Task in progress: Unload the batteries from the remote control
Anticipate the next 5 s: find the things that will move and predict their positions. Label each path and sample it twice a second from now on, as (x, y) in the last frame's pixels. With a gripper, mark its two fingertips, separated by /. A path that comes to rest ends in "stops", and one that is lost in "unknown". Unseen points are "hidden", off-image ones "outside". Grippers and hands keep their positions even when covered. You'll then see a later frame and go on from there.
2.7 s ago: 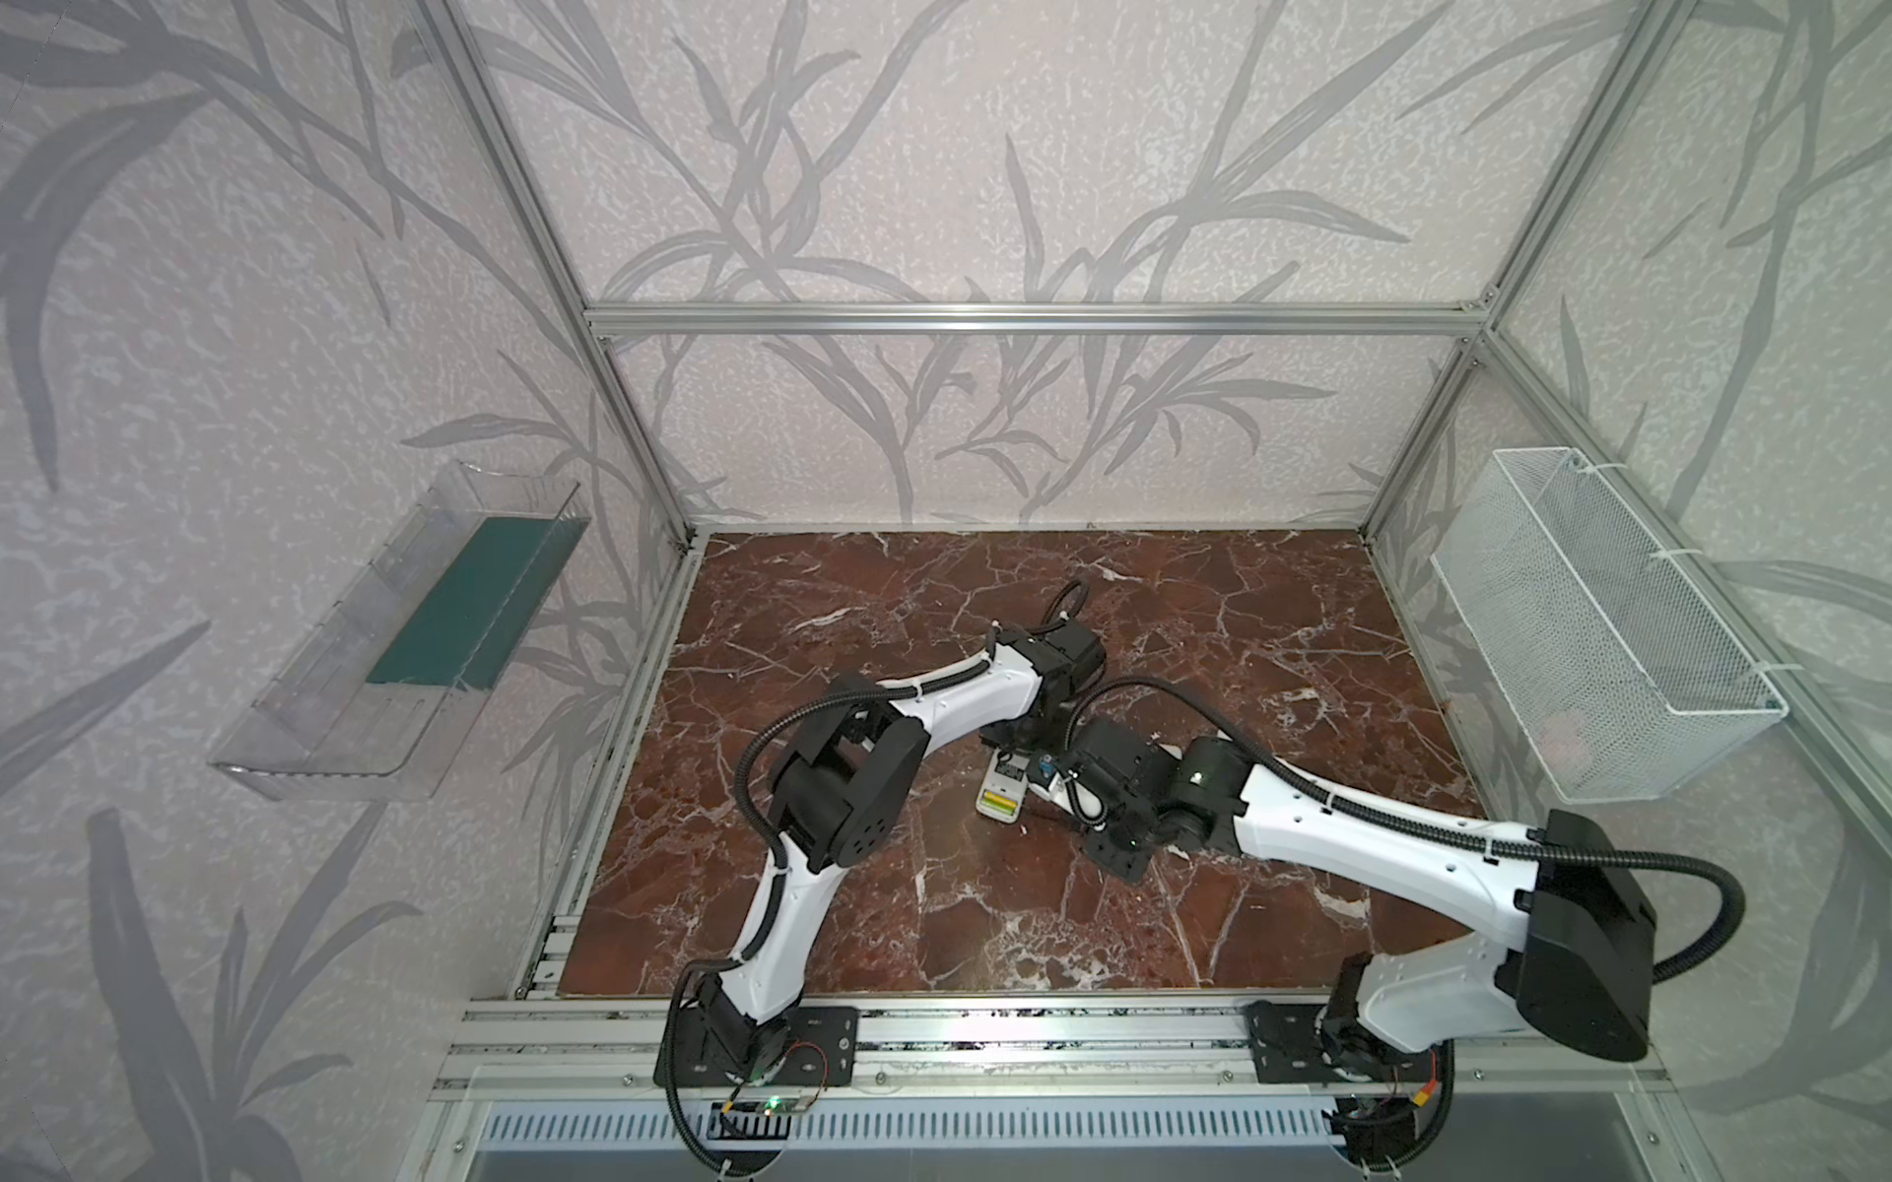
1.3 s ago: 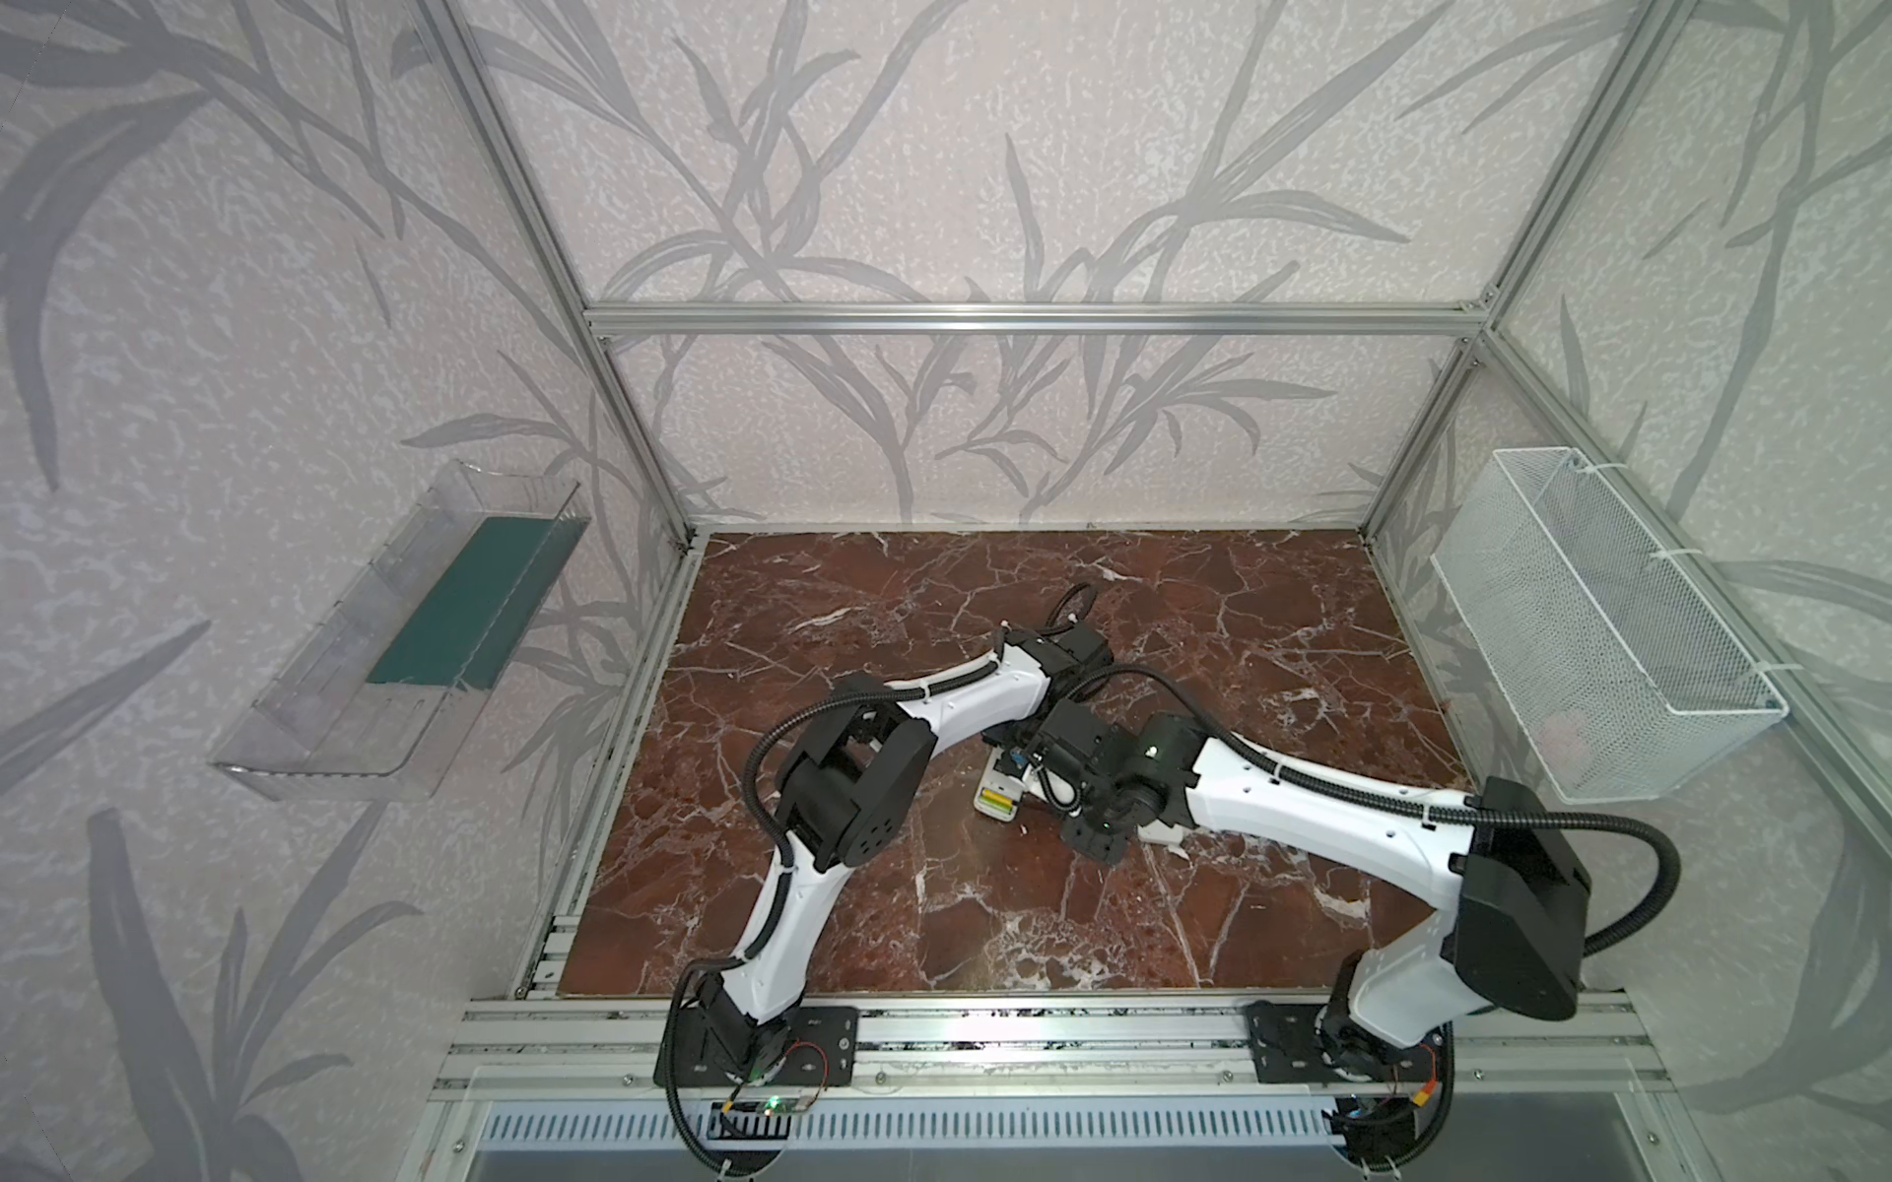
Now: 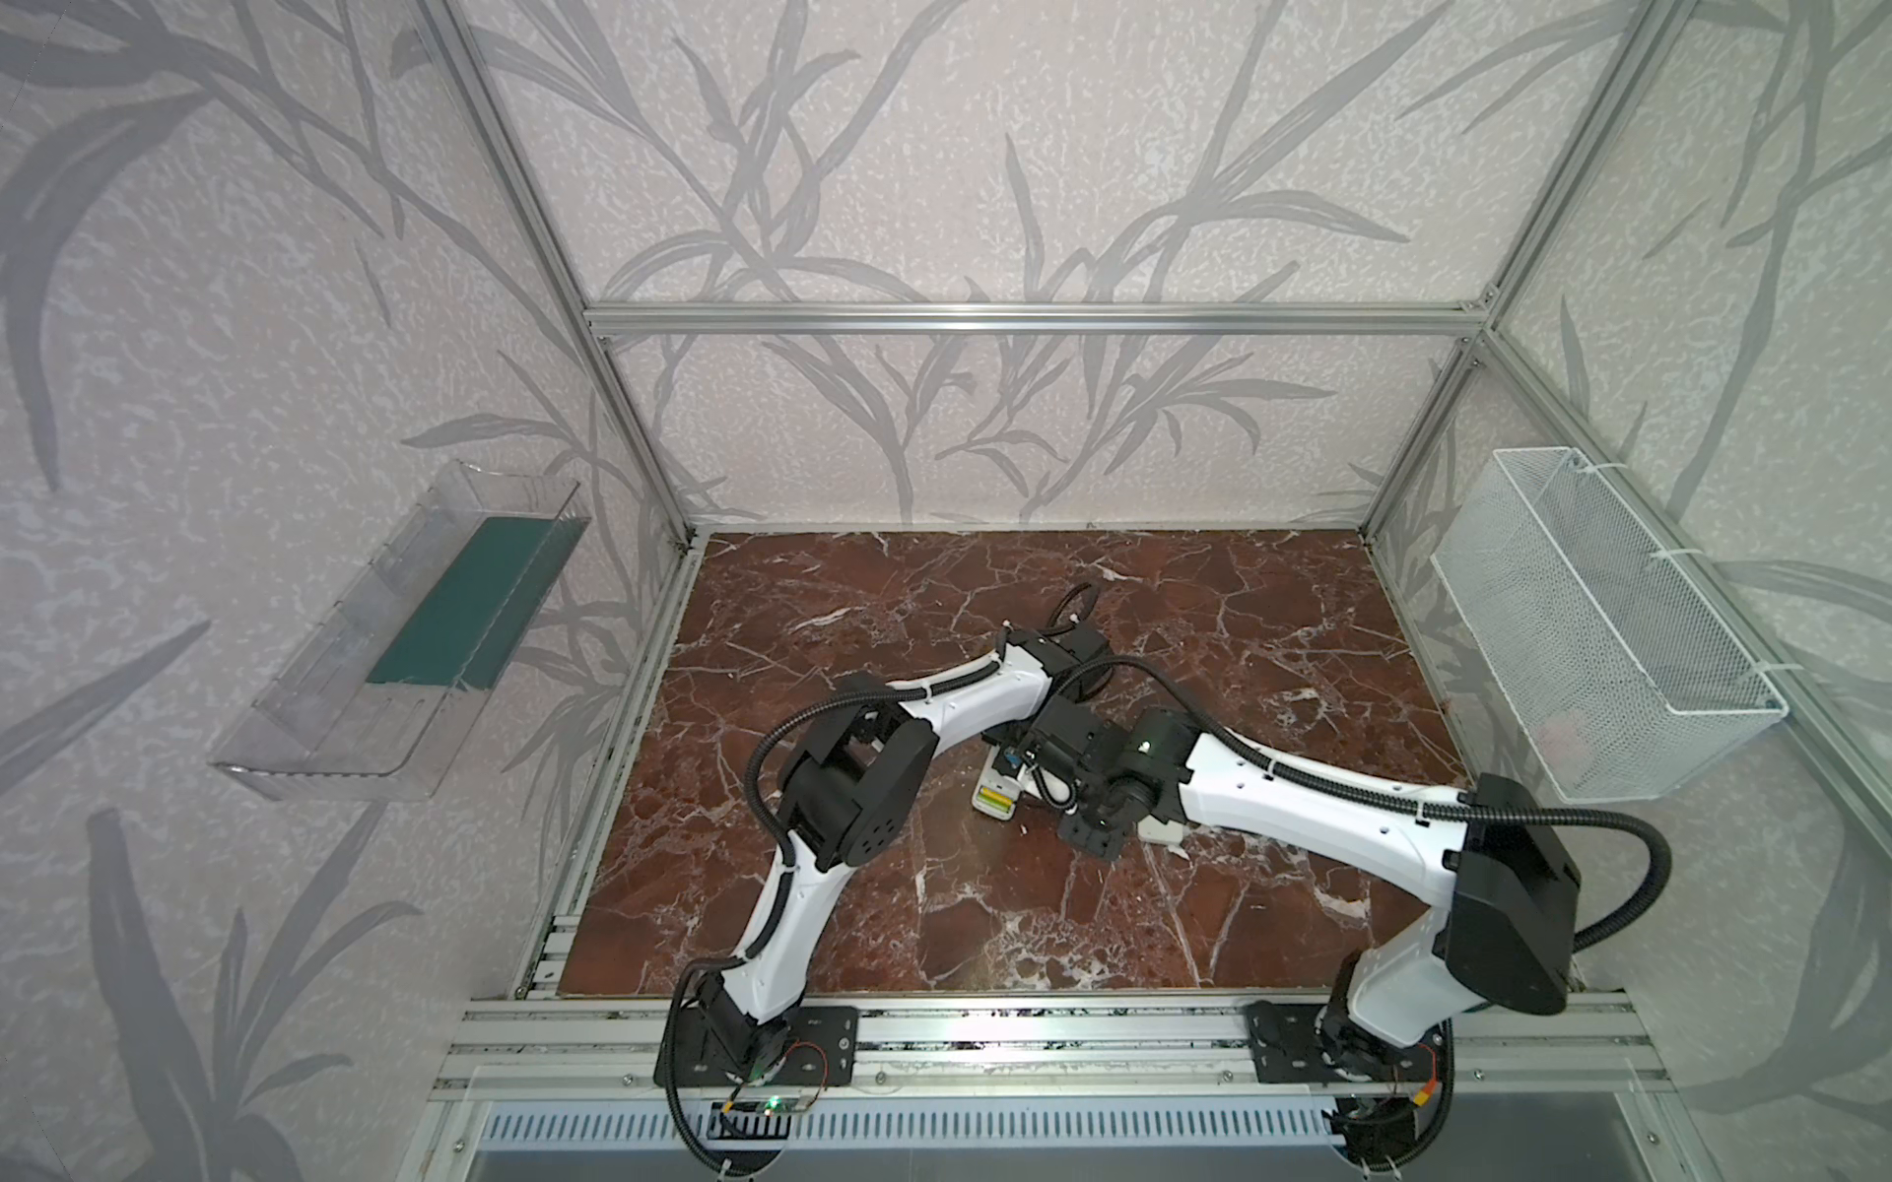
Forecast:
yellow-green battery: (996, 795) (996, 795) (990, 792) (990, 791) (990, 789) (992, 789) (995, 788) (998, 786) (1002, 784) (1009, 773) (1018, 760)
red-handled screwdriver: (1055, 816) (1053, 813) (1049, 813) (1049, 816) (1049, 820) (1049, 820) (1041, 825) (1028, 835) stops
robot's left gripper: (998, 738)/(1031, 751) (999, 738)/(1032, 751) (999, 738)/(1032, 751) (997, 736)/(1030, 751) (997, 736)/(1030, 750) (1002, 733)/(1035, 743) (1004, 733)/(1037, 742) (1000, 730)/(1034, 736) (996, 722)/(1030, 726) (958, 715)/(1016, 714) (932, 711)/(994, 711)
robot's right gripper: (1079, 825)/(1086, 808) (1076, 822)/(1082, 804) (1069, 827)/(1075, 810) (1079, 860)/(1088, 844) (1077, 868)/(1087, 854) (1075, 863)/(1087, 851) (1069, 854)/(1081, 842) (1041, 915)/(1049, 900) (1034, 887)/(1044, 874) (1043, 881)/(1054, 868) (1049, 879)/(1060, 867)

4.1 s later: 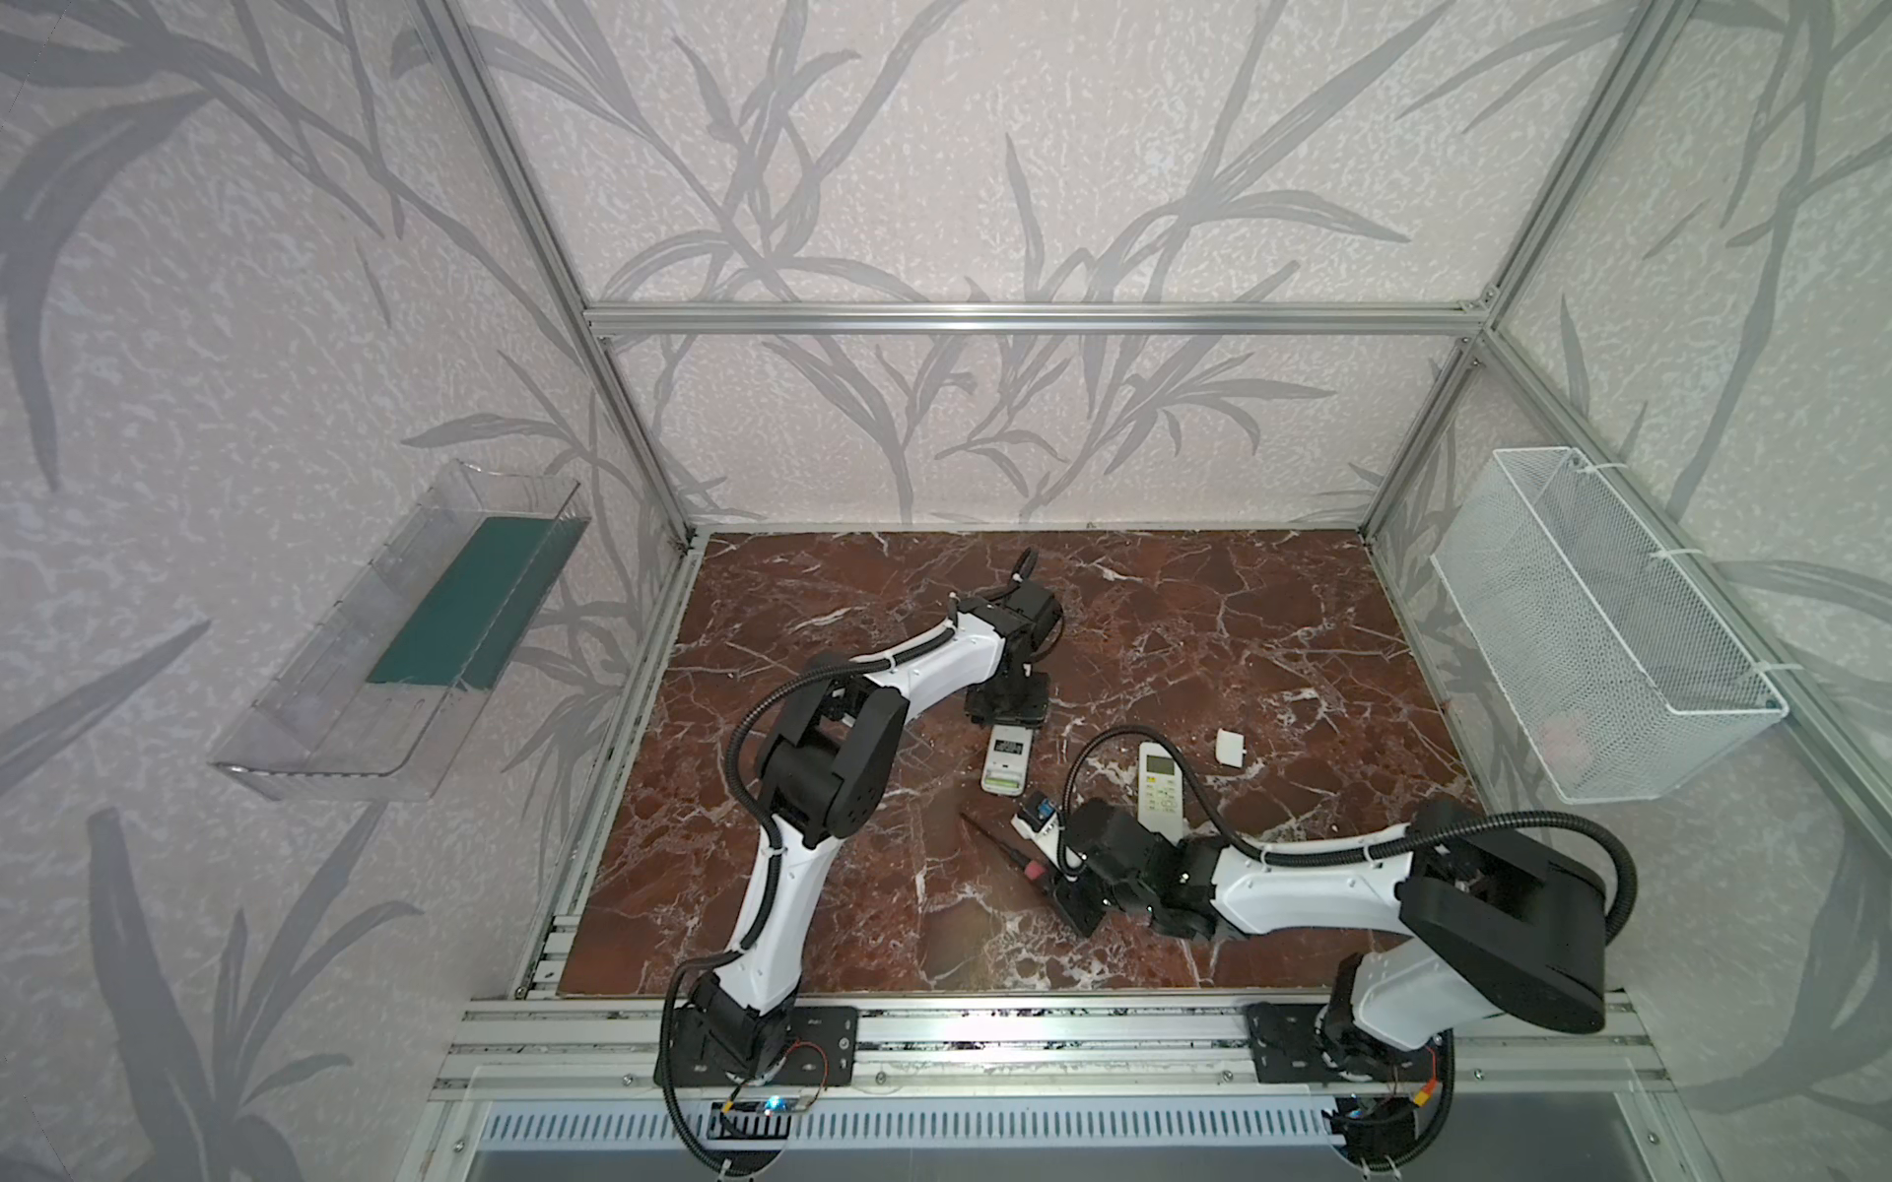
yellow-green battery: (1002, 783) (1011, 770) (1020, 757) (1029, 745) (1021, 736) (1017, 733) hidden hidden hidden hidden hidden
red-handled screwdriver: (1011, 848) (1017, 841) (1023, 834) (1029, 827) (1056, 789) (1072, 764) (1070, 768) (1063, 776) (1065, 794) (1070, 798) hidden
robot's left gripper: (994, 721)/(1029, 724) (949, 713)/(1013, 713) (927, 715)/(989, 715) (909, 746)/(967, 744) (893, 767)/(962, 764) (935, 769)/(1004, 779) (950, 783)/(1007, 800) (962, 783)/(997, 796) (971, 794)/(1004, 812) (979, 806)/(1012, 826) (980, 807)/(1014, 827)
robot's right gripper: (1037, 885)/(1047, 872) (1044, 881)/(1055, 868) (1050, 878)/(1061, 866) (1054, 867)/(1067, 855) (1087, 825)/(1101, 816) (1089, 800)/(1103, 792) (1086, 805)/(1099, 797) (1070, 805)/(1084, 798) (1069, 823)/(1083, 816) stops

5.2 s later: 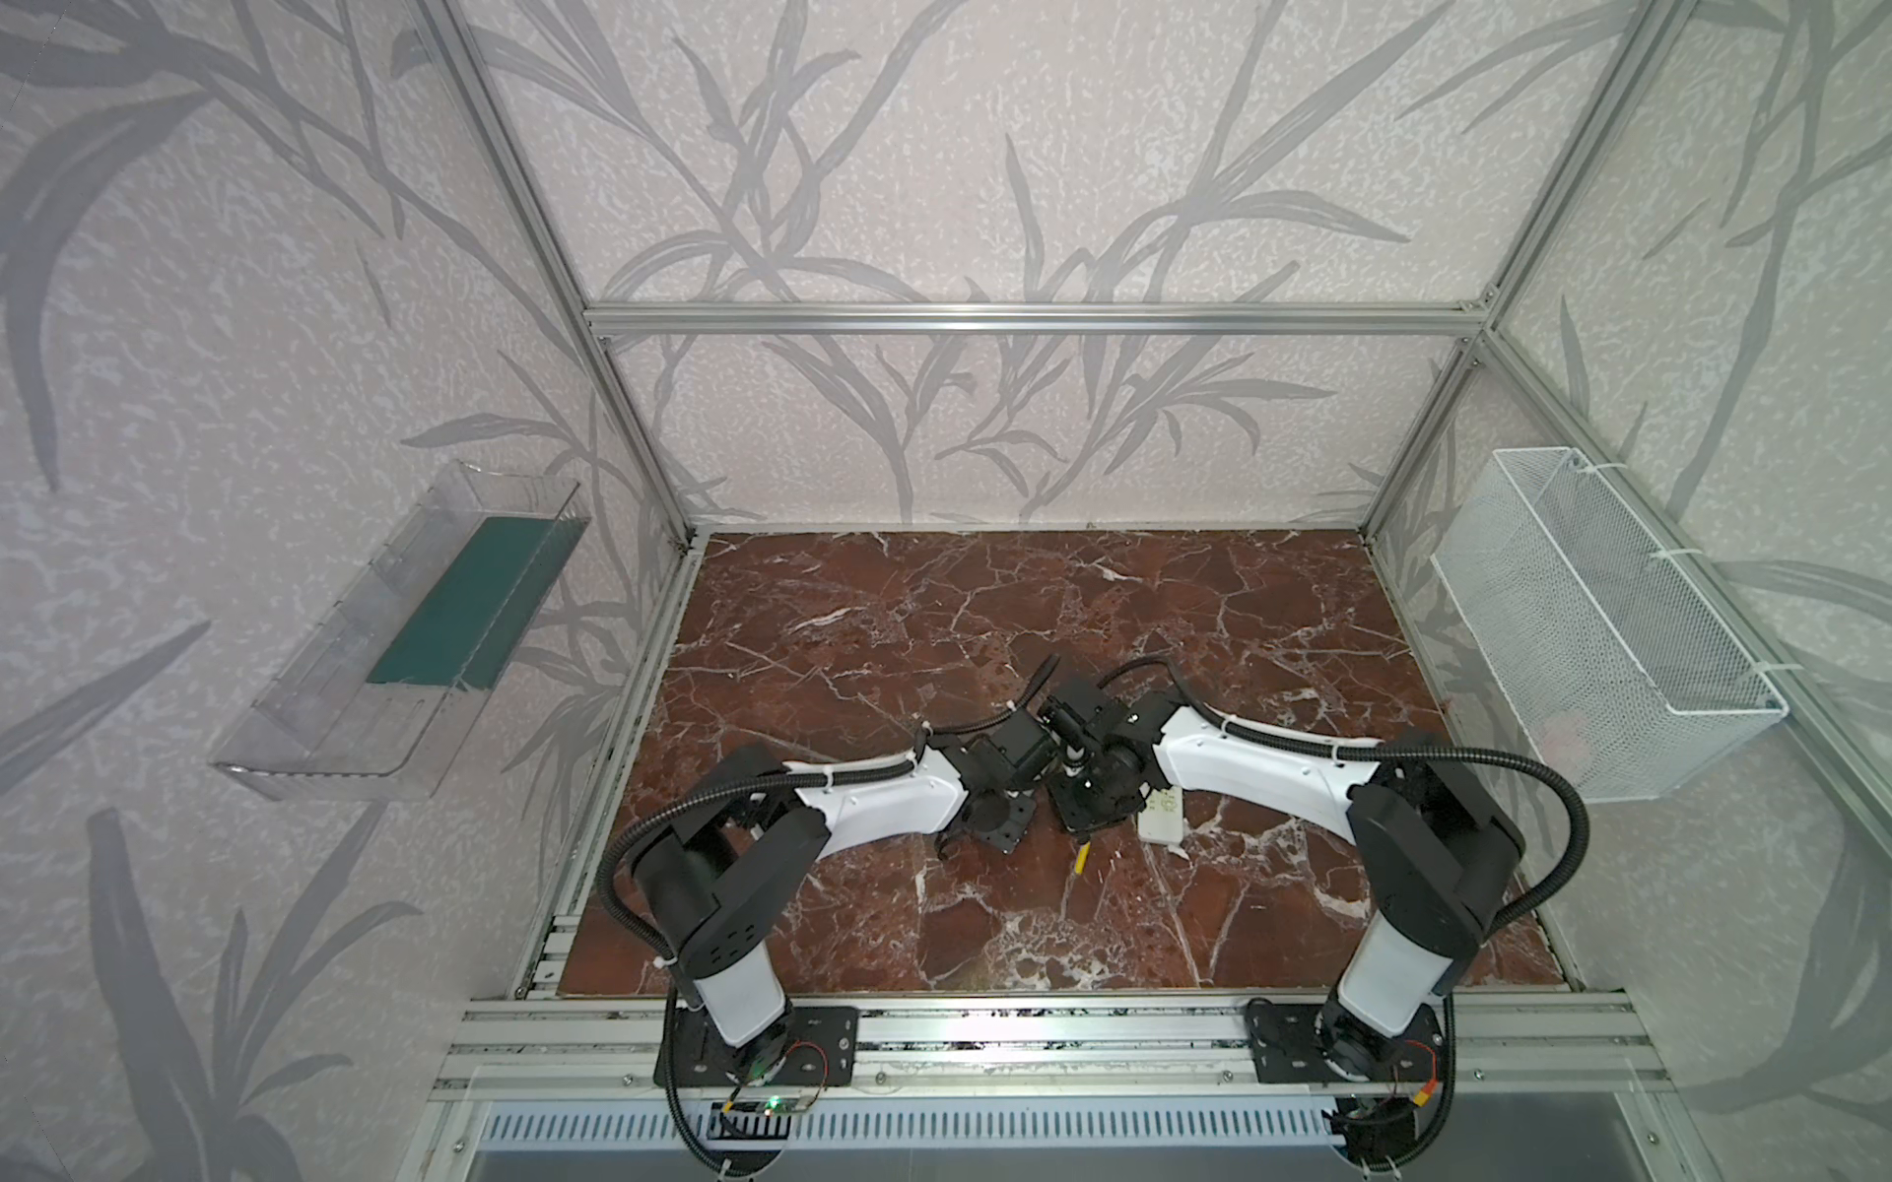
white remote with open battery compartment: hidden hidden hidden hidden hidden hidden hidden (964, 762) (912, 708) (899, 694) (899, 694)
yellow-green battery: hidden hidden hidden hidden hidden (1064, 703) (1072, 674) stops
red-handled screwdriver: hidden hidden (1076, 813) (1076, 813) (1079, 813) (1103, 754) (1093, 694) (1091, 683) (1093, 683) (1109, 683) (1144, 689)
robot's left gripper: (980, 807)/(1013, 827) (979, 810)/(1013, 831) (979, 814)/(1012, 835) (978, 814)/(1011, 835) (978, 815)/(1011, 837) (976, 814)/(1010, 835) (962, 805)/(998, 820) (939, 783)/(976, 791) (878, 721)/(924, 724) (853, 715)/(922, 720) (860, 701)/(931, 704)
robot's right gripper: (1061, 827)/(1076, 822) (1065, 826)/(1079, 822) (1077, 836)/(1092, 832) (1078, 836)/(1093, 832) (1077, 833)/(1092, 829) (1103, 771)/(1118, 768) (1096, 706)/(1109, 705) (1095, 709)/(1108, 707) (1098, 709)/(1111, 708) (1112, 706)/(1124, 705) (1141, 707)/(1155, 707)

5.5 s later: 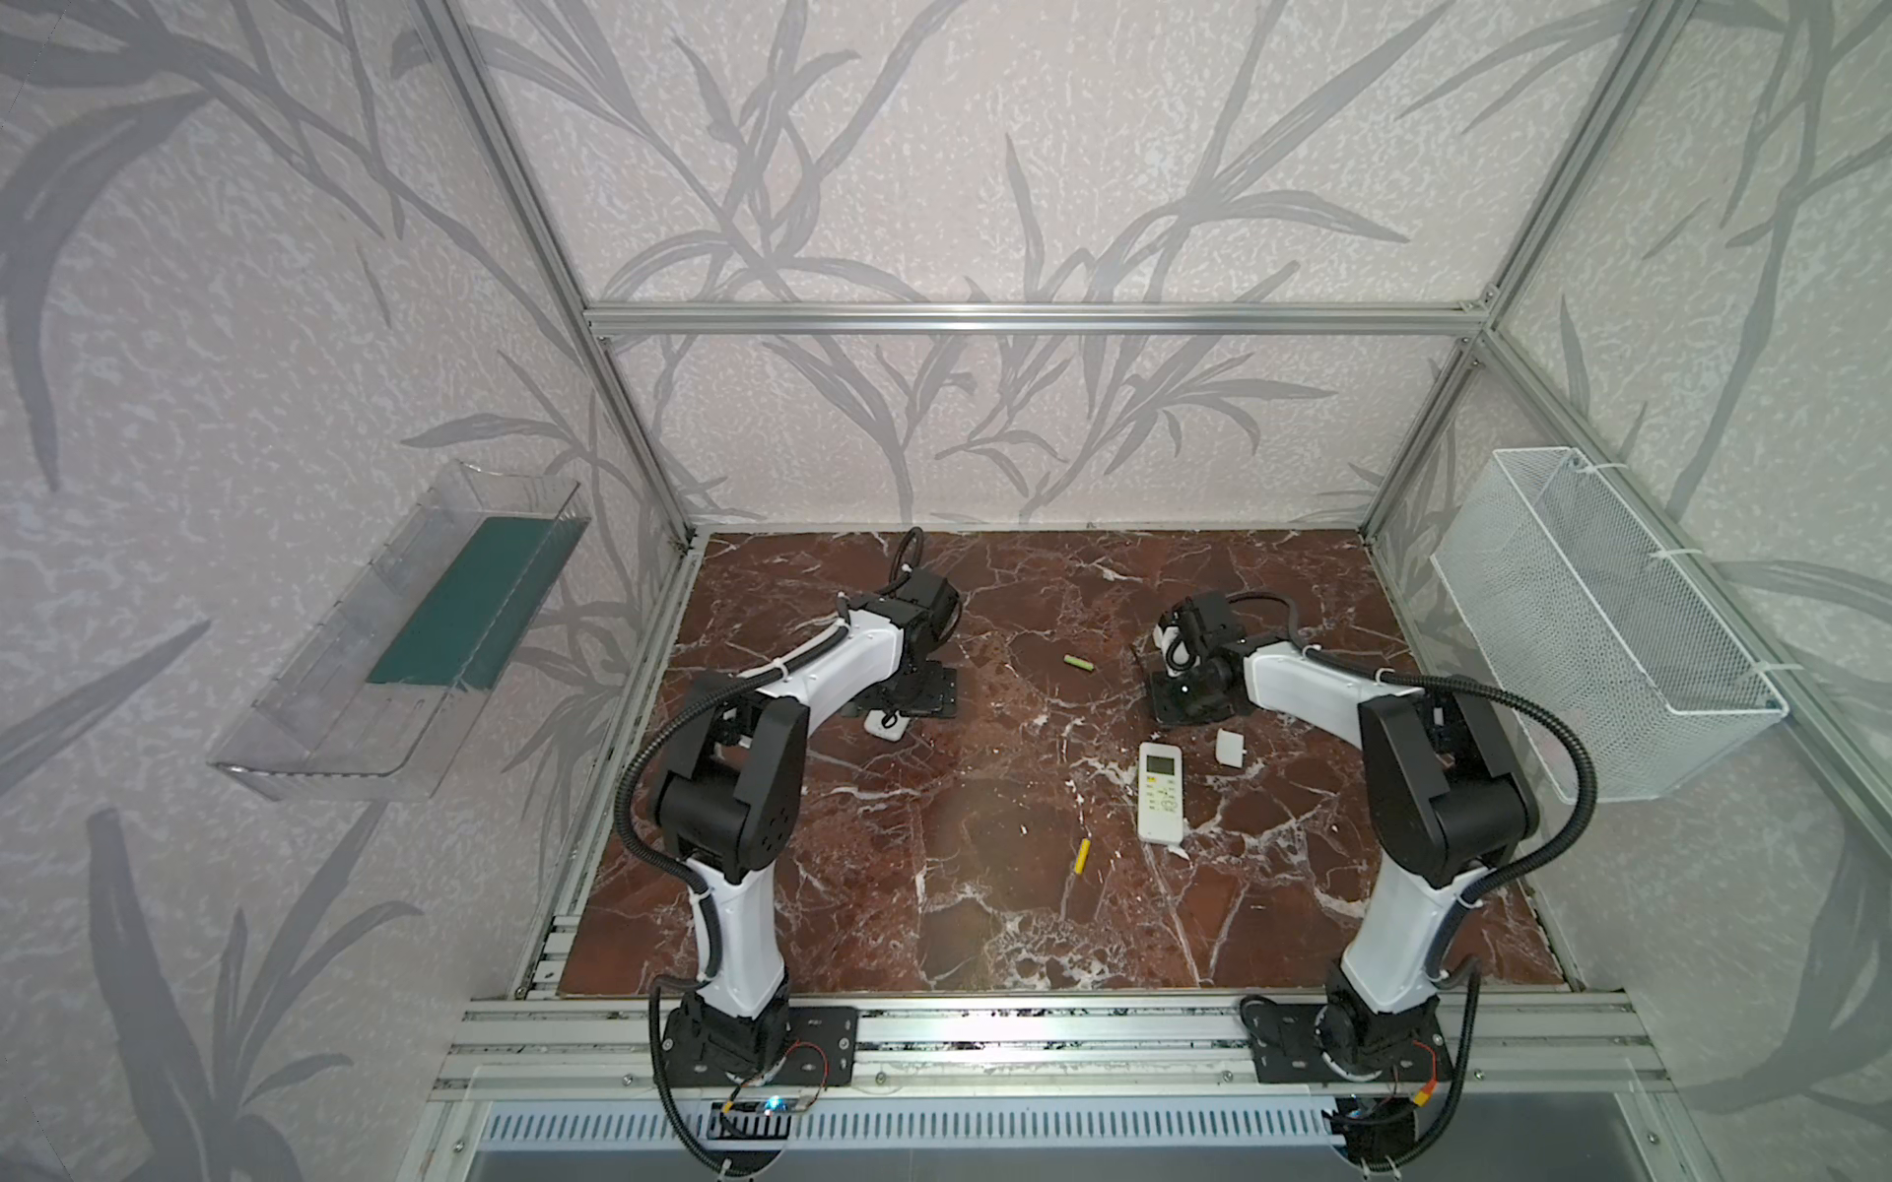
white remote with display: (1159, 792) (1159, 792) (1159, 792) (1159, 792) (1159, 792) (1128, 787) (1097, 771) (1071, 759) stops
robot's left gripper: (864, 707)/(935, 709) (884, 707)/(956, 712) (897, 721)/(971, 720) (900, 730)/(974, 727) (900, 725)/(974, 723) (905, 708)/(978, 715) (951, 692)/(1003, 754) (998, 706)/(1019, 790) (1026, 718)/(1027, 781) (1038, 718)/(1034, 753) (1037, 733)/(1034, 749)
robot's right gripper: (1150, 711)/(1165, 711) (1144, 719)/(1178, 718) (1144, 740)/(1204, 740) (1126, 784)/(1189, 779) (1136, 800)/(1181, 798) (1111, 803)/(1147, 795) (1073, 787)/(1100, 766) (1060, 773)/(1082, 750) (1054, 785)/(1073, 763) stops

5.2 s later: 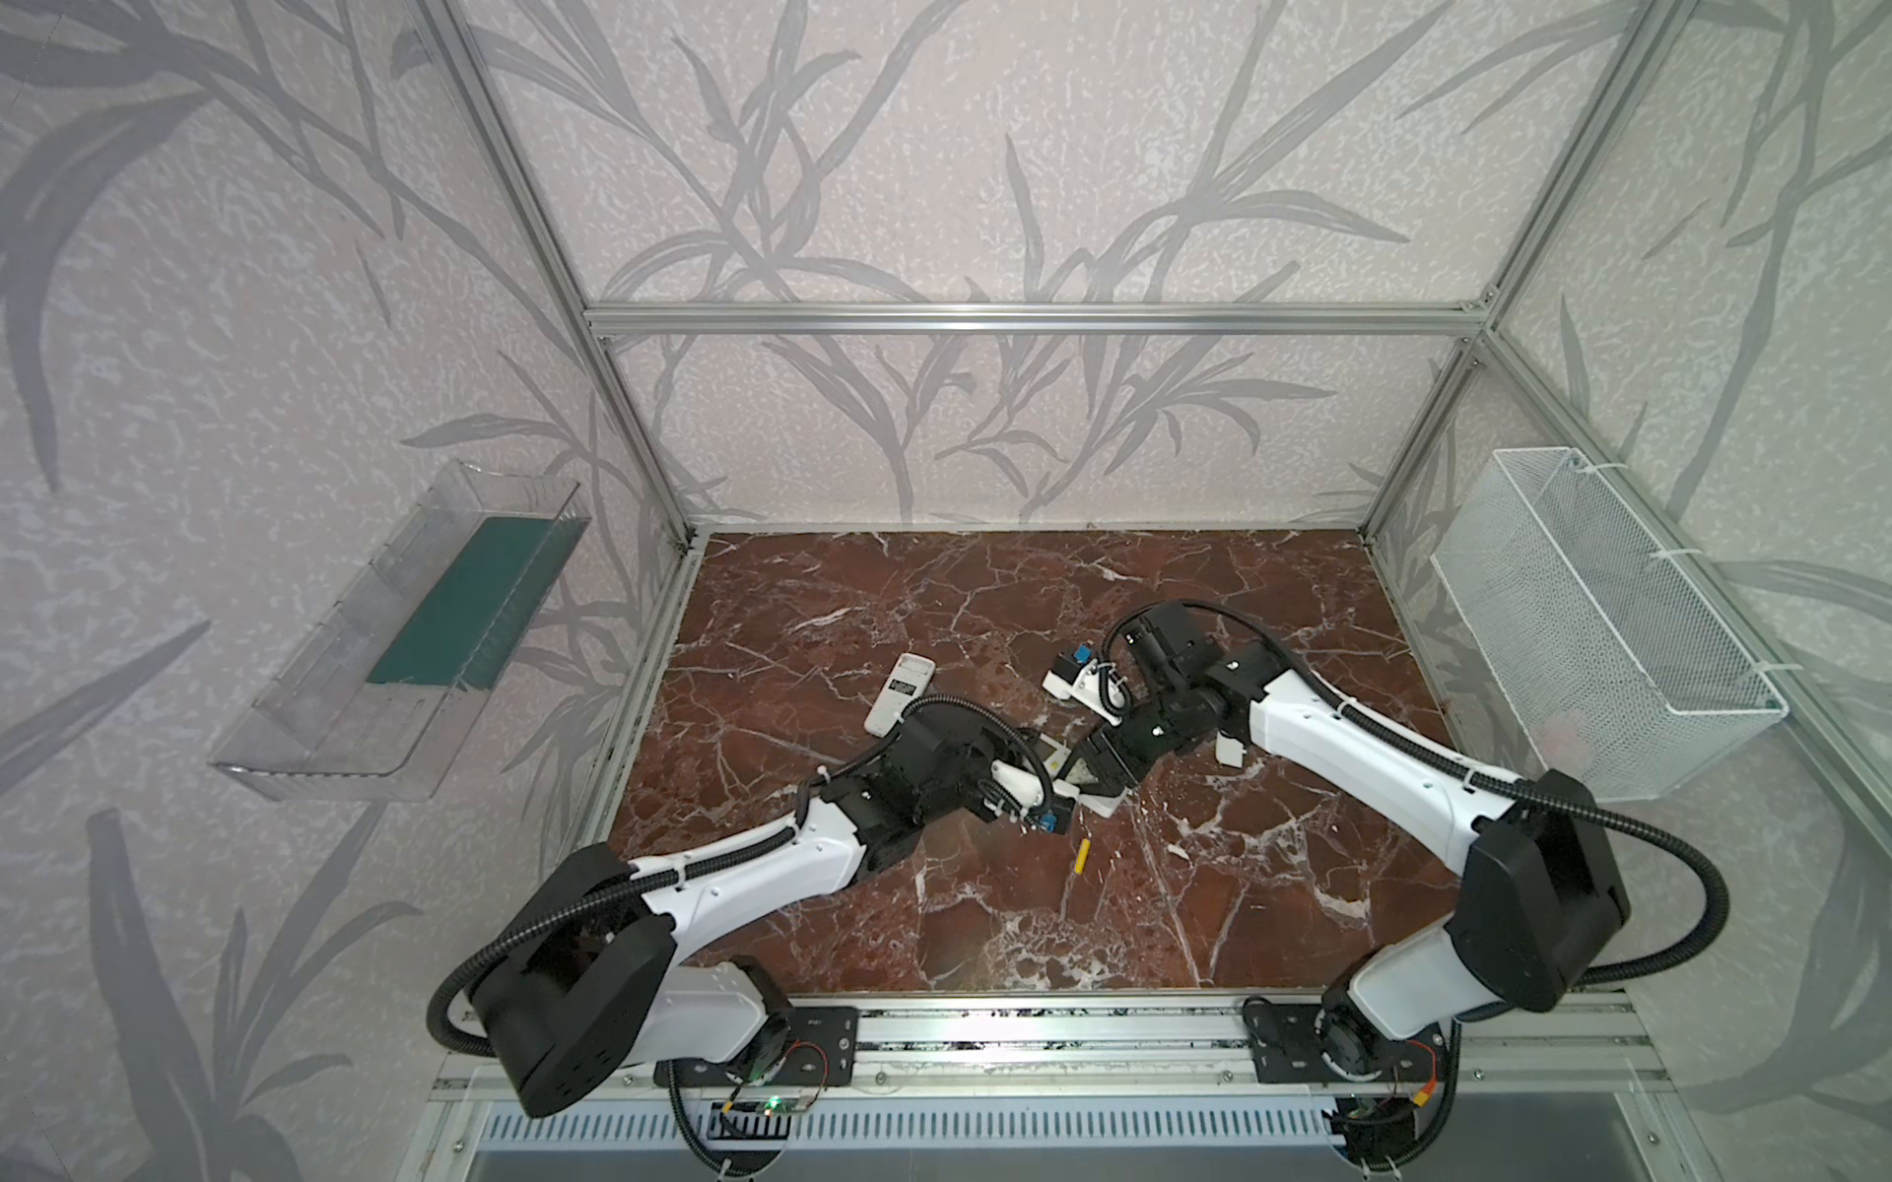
white remote with display: (1070, 768) (1067, 760) (1063, 764) (1063, 760) (1065, 754) (1066, 746) (1060, 733) stops
robot's left gripper: (1036, 735)/(1032, 750) (1022, 739)/(1021, 752) (1003, 747)/(1003, 761) (1012, 755)/(1011, 770) (1011, 729)/(1014, 775) (1004, 681)/(1019, 762) (1008, 684)/(1024, 763) (1024, 694)/(1036, 763) (1033, 705)/(1041, 749) (1034, 708)/(1041, 752) (1014, 711)/(1025, 755)
robot's right gripper: (1056, 787)/(1074, 765) (1084, 758)/(1110, 712) (1085, 789)/(1096, 730) (1072, 781)/(1078, 740) (1069, 770)/(1072, 751) (1072, 738)/(1076, 728) (1077, 717)/(1083, 712) (1074, 719)/(1079, 715) (1078, 712)/(1083, 709) (1079, 712)/(1088, 705) (1081, 712)/(1098, 703)

